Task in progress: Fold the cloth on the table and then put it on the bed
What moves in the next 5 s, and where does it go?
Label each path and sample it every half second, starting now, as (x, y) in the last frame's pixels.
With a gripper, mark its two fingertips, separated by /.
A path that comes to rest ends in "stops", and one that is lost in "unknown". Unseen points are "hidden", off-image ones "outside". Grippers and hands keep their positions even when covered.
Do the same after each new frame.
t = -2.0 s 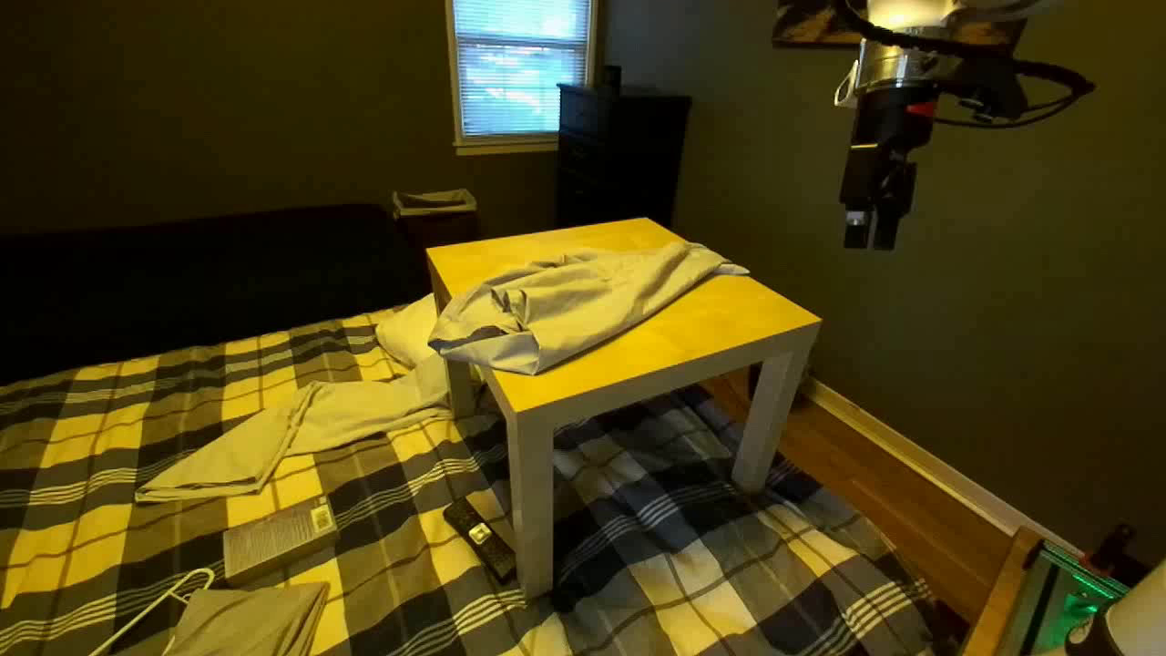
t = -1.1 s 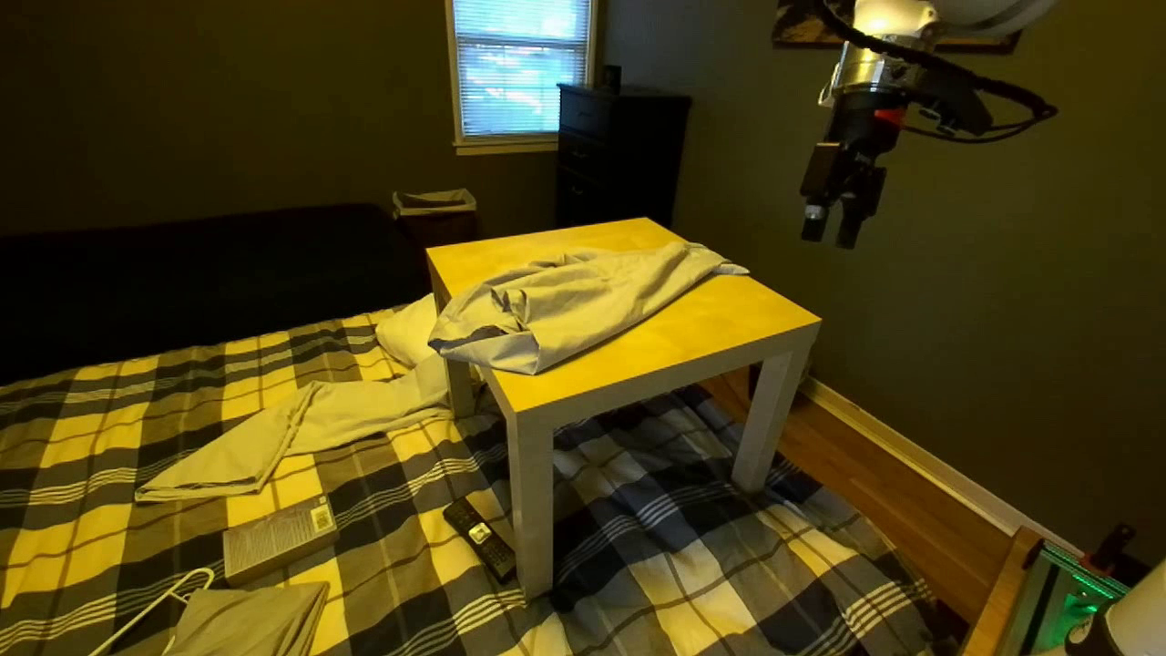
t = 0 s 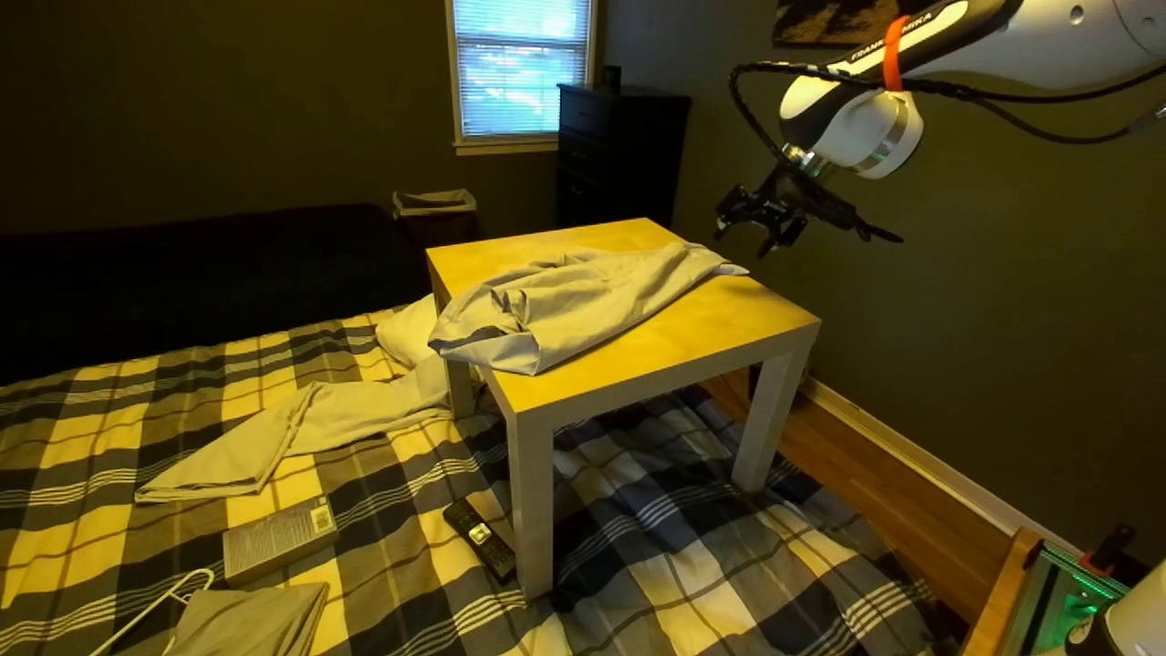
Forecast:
light grey cloth: (574, 302) (574, 302) (574, 302) (574, 302) (577, 297) (588, 286) (657, 260) (700, 241) (674, 265) (654, 287) (650, 291)
gripper: (758, 256)/(718, 241) (758, 271)/(719, 255) (740, 278)/(708, 263) (728, 258)/(718, 253) (707, 229)/(706, 229) (696, 156)/(696, 156) (751, 64)/(750, 64) (731, 96)/(730, 95) (637, 174)/(636, 174) (667, 253)/(666, 253) (656, 257)/(655, 257)

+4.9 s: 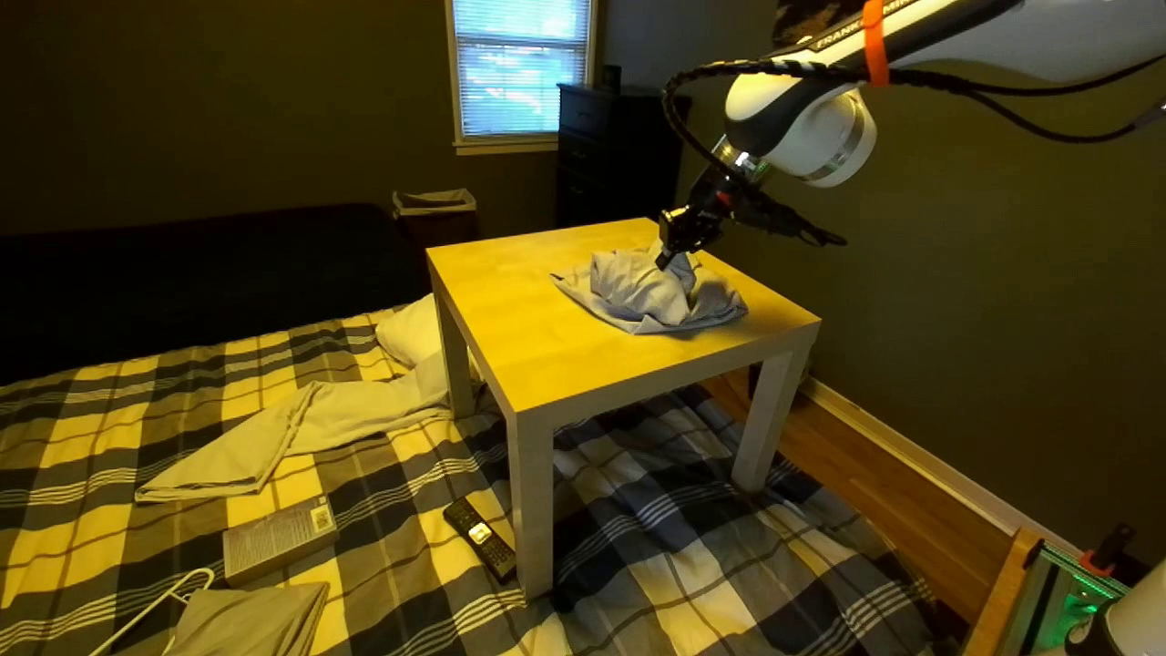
light grey cloth: (650, 293) (649, 285) (648, 288) (648, 290) (650, 288) (650, 288) (648, 288) (629, 290) (611, 294) (594, 297) (597, 298)
gripper: (662, 268)/(661, 268) (654, 239)/(653, 239) (657, 270)/(657, 270) (686, 254)/(665, 251) (755, 220)/(713, 213) (733, 271)/(702, 256) (712, 285)/(689, 260) (687, 285)/(667, 255) (662, 288)/(634, 265) (650, 295)/(622, 288) (646, 291)/(639, 291)

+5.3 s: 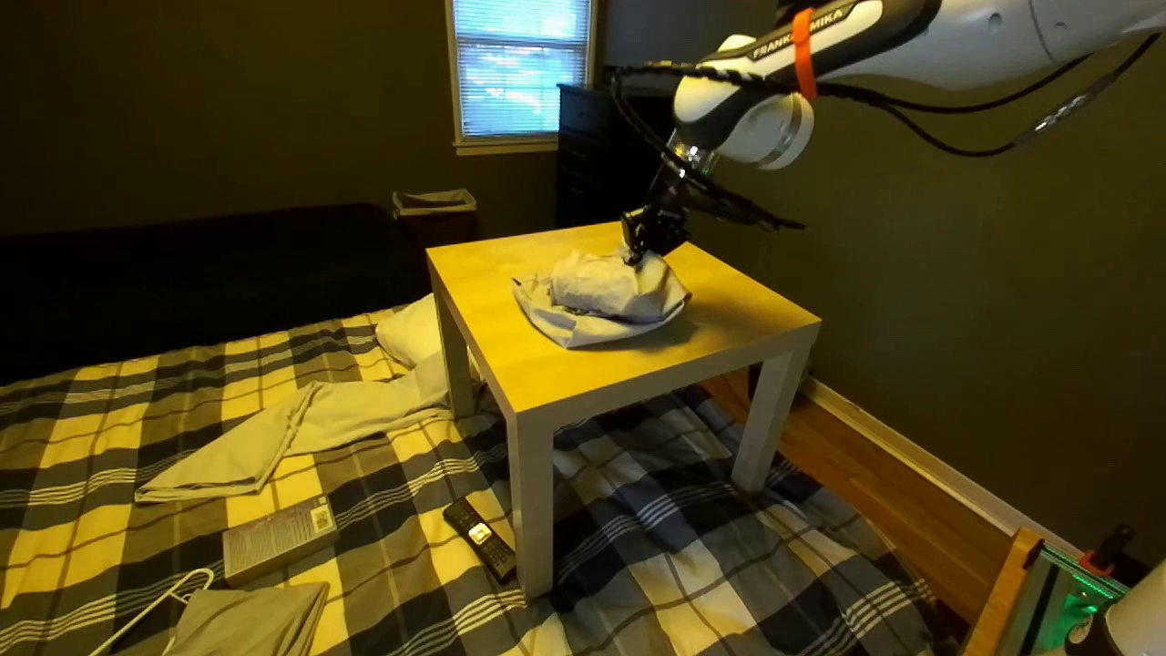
light grey cloth: (599, 299) (565, 284) (522, 288) (487, 311) (389, 387) (358, 462) (363, 530) (371, 575) (381, 601) (388, 618) (388, 618)
gripper: (636, 273)/(632, 272) (561, 218)/(558, 216) (531, 225)/(528, 223) (497, 241)/(494, 239) (384, 330)/(380, 330) (356, 415)/(354, 417) (372, 487)/(371, 489) (374, 517)/(375, 519) (353, 517)/(360, 531) (306, 392)/(314, 430) (401, 204)/(392, 224)

